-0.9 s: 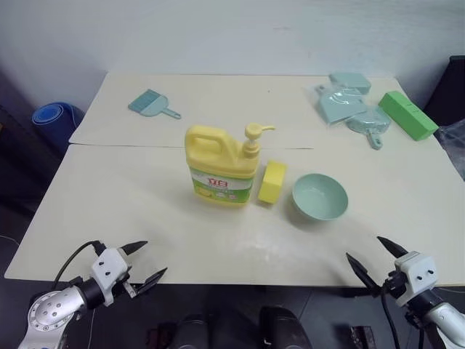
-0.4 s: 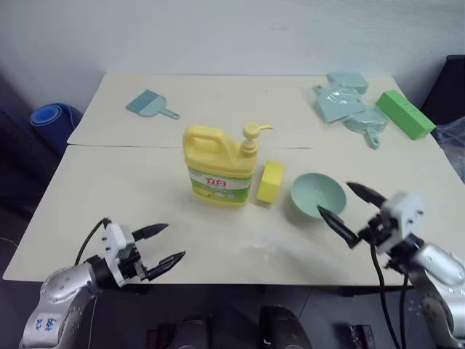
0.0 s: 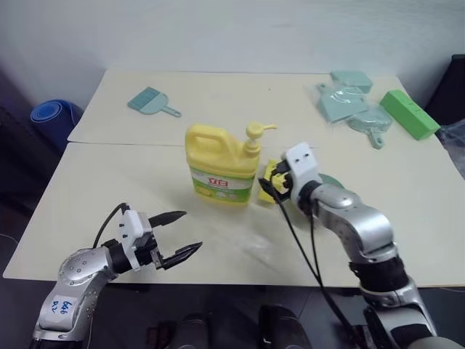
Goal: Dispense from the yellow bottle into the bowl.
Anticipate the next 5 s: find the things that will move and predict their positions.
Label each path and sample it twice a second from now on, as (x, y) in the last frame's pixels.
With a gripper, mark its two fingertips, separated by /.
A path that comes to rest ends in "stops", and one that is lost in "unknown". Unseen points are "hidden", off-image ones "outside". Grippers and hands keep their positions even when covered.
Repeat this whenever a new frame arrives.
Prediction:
yellow foam block: (272, 182) (267, 179) (278, 153) (382, 177) (425, 198) (432, 211) (434, 214) (434, 214) (434, 214) hidden hidden
green bowl: (320, 197) (320, 197) (320, 197) (319, 195) (321, 196) (327, 198) (327, 189) (312, 146) (301, 131) (298, 134) (295, 135)
yellow pump bottle: (222, 166) (216, 165) (216, 165) (212, 165) (214, 165) (220, 164) (222, 164) (222, 164) (222, 164) (224, 165) (225, 166)
left gripper: (187, 212)/(203, 242) (190, 212)/(207, 242) (198, 208)/(215, 239) (218, 203)/(232, 237) (221, 202)/(234, 237) (217, 203)/(230, 238) (211, 173)/(222, 198) (259, 113)/(263, 120) (275, 105)/(277, 109) (280, 112)/(282, 115) (278, 115)/(280, 118)
right gripper: (259, 179)/(286, 166) (256, 192)/(278, 182) (273, 169)/(291, 159) (376, 191)/(395, 178) (364, 205)/(387, 192) (308, 216)/(320, 208) (300, 205)/(310, 200) (290, 173)/(297, 166) (281, 162)/(287, 153) (277, 163)/(284, 154) (274, 163)/(281, 154)

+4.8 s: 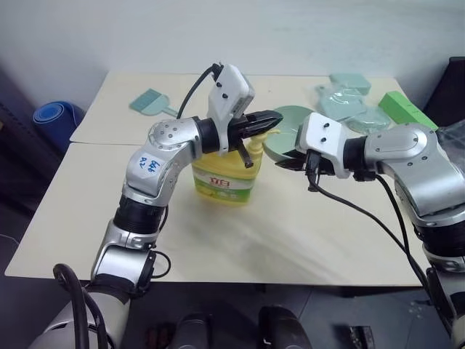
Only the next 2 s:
green bowl: (296, 135) (293, 135) (302, 156) (316, 184) (316, 188)
left gripper: (281, 113)/(283, 117) (274, 117)/(276, 120) (243, 154)/(245, 157) (200, 204)/(205, 215) (177, 215)/(189, 247)
right gripper: (275, 164)/(282, 154) (273, 163)/(280, 154) (281, 177)/(289, 169) (295, 201)/(305, 190) (303, 222)/(318, 193)

